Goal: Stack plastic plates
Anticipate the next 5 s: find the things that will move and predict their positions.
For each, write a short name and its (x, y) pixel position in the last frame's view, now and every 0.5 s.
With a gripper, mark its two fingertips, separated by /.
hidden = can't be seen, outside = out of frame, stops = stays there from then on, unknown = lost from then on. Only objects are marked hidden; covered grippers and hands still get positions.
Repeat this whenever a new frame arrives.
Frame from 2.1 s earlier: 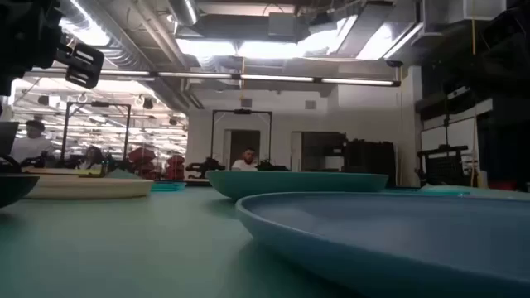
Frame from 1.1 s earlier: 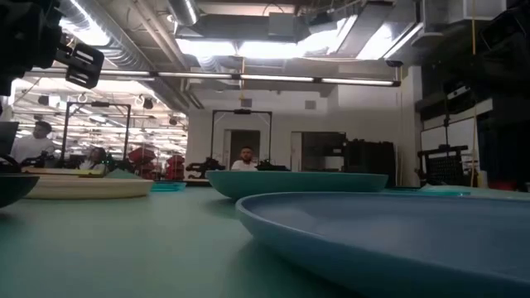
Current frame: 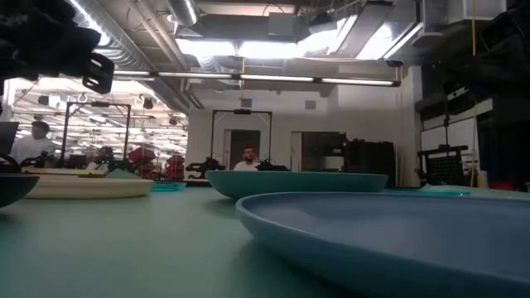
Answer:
green deep plate: (297, 185) (297, 185) (297, 185) (297, 185) (297, 185) (297, 185) (297, 185) (296, 185) (306, 184) (331, 185) (321, 179)
large blue plate: (410, 240) (410, 240) (410, 240) (410, 240) (410, 240) (410, 240) (410, 240) (410, 240) (414, 241) (431, 247) (431, 247)
robot's left gripper: (98, 35)/(98, 35) (110, 2)/(110, 2) (129, 17)/(129, 17) (134, 22)/(134, 22) (139, 26)/(139, 26) (140, 28)/(140, 28) (142, 30)/(142, 30) (142, 30)/(142, 30) (141, 20)/(141, 20) (141, 20)/(141, 20) (146, 25)/(146, 25)
robot's right gripper: (445, 69)/(444, 69) (429, 78)/(429, 79) (414, 83)/(414, 83) (401, 101)/(401, 101) (380, 145)/(380, 145) (372, 152)/(373, 156) (356, 164)/(363, 171) (347, 180)/(354, 184) (349, 183)/(352, 184) (342, 175)/(343, 175) (330, 160)/(330, 160)

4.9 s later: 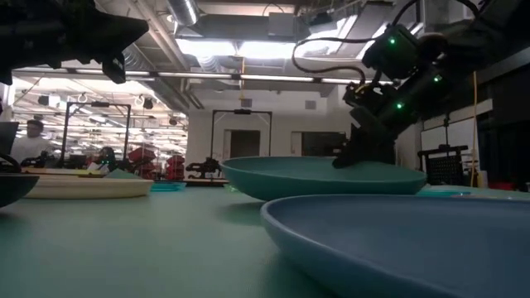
green deep plate: (323, 180) (313, 176) (366, 122) (420, 67) (455, 78) (455, 166) (450, 195) (447, 192) (447, 192) (447, 192) (438, 190)
large blue plate: (431, 247) (431, 247) (431, 247) (431, 247) (431, 247) (431, 247) (431, 247) (431, 247) (431, 247) (431, 247) (417, 248)
robot's left gripper: (146, 25)/(146, 25) (144, 19)/(144, 19) (144, 19)/(144, 19) (149, 26)/(149, 26) (149, 26)/(149, 26) (148, 25)/(148, 25) (143, 21)/(143, 21) outside outside outside outside
robot's right gripper: (332, 162)/(332, 162) (324, 151)/(324, 151) (331, 115)/(331, 115) (365, 82)/(365, 82) (400, 97)/(400, 97) (393, 134)/(393, 134) (380, 162)/(378, 163) (430, 102)/(407, 117) outside outside outside

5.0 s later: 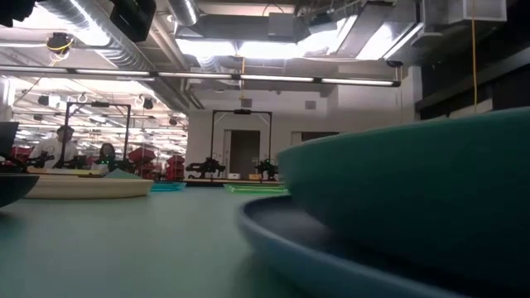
green deep plate: (437, 190) (354, 189) (277, 184) (261, 183) (244, 182) (238, 181) stops
large blue plate: (416, 248) (331, 239) (268, 225) (249, 222) (230, 219) (224, 218) stops
robot's left gripper: outside outside outside outside (227, 24)/(222, 7) outside outside outside outside outside outside
robot's right gripper: outside outside (439, 209)/(432, 217) (478, 132)/(461, 140) (417, 38)/(397, 48) outside outside outside outside stops

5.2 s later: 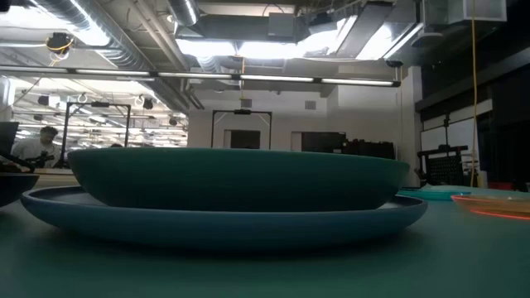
green deep plate: (238, 181) (239, 181) (244, 182) (250, 182) stops
large blue plate: (224, 218) (226, 218) (233, 218) (240, 218) stops
black plate: (10, 190) (15, 189) (23, 190) (25, 192) (24, 191) (24, 191) (24, 191) (26, 191) (29, 191) (39, 160) (50, 121)

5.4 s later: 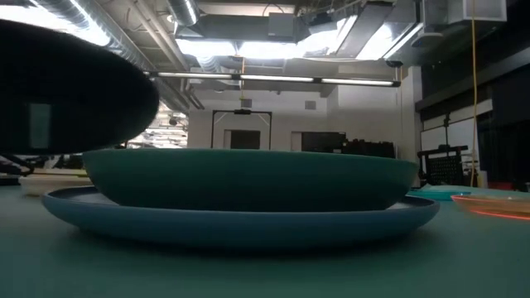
green deep plate: (250, 182) (254, 182) (261, 182) (267, 182) stops
black plate: (60, 89) (90, 91) (119, 91) (187, 60) (230, 66) (243, 101) (242, 118) (242, 135) hidden hidden hidden
robot's left gripper: outside (56, 73)/(54, 72) (106, 70)/(104, 69) outside (225, 2)/(225, 0) (232, 69)/(232, 68) (235, 98)/(235, 98) (217, 132)/(216, 132) (227, 137)/(221, 138) (204, 74)/(193, 66) (137, 17)/(121, 6)

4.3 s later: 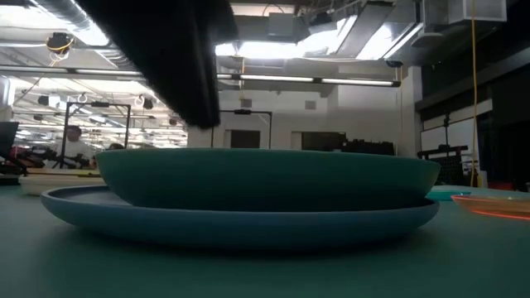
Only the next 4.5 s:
robot's left gripper: (206, 123)/(195, 120) (161, 10)/outside (118, 15)/(101, 8) (110, 20)/(98, 16) (77, 79)/(69, 77) (82, 95)/(75, 94) (98, 113)/(84, 113) (96, 122)/(82, 125) (46, 176)/(25, 187) (57, 186)/(36, 198)

